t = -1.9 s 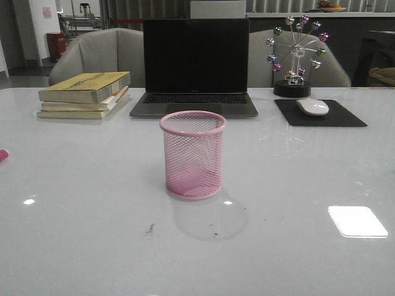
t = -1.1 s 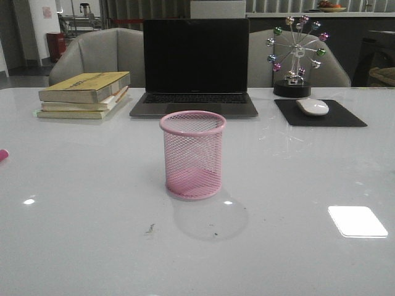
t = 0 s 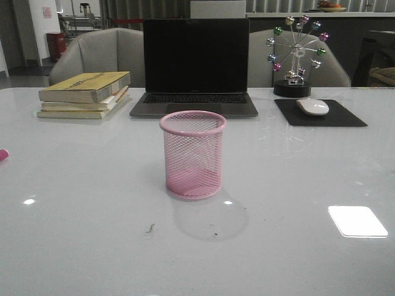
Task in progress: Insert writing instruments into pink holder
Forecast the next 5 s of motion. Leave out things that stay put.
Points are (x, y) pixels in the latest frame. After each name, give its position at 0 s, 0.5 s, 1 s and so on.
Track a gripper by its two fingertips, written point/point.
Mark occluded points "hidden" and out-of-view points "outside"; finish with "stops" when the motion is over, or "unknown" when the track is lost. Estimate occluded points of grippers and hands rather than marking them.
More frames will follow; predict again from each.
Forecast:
green highlighter pen: hidden hidden hidden hidden hidden hidden hidden (363, 88) (270, 56) (200, 90) (193, 130)
robot's right gripper: outside outside outside outside outside outside outside (387, 120)/outside outside (177, 58)/(196, 56) (174, 64)/(202, 62)

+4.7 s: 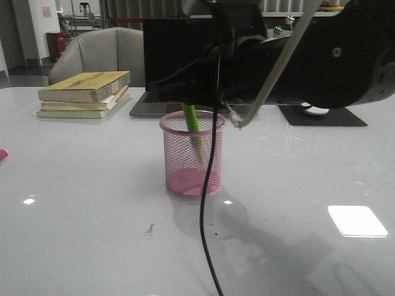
green highlighter pen: (194, 127) (192, 132) (190, 137) (189, 141) stops
pink highlighter pen: (2, 155) (2, 155) (2, 155) (2, 155) (2, 155) (2, 155) (2, 155) (2, 155) hidden (6, 94) (120, 52)
robot's left gripper: outside outside outside outside outside outside outside/(12, 160) outside/(15, 167) outside/(4, 168) (19, 85)/(32, 85) outside
robot's right gripper: (173, 88)/(194, 85) (196, 31)/(228, 32) (373, 43)/outside outside outside stops

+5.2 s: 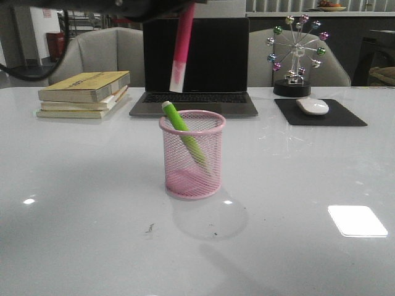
pink highlighter pen: (183, 45) (190, 86) (197, 127) (201, 144) stops
robot's left gripper: outside (205, 67)/(221, 65) (221, 57)/(256, 60) (149, 9)/(178, 22) outside outside outside outside outside outside outside

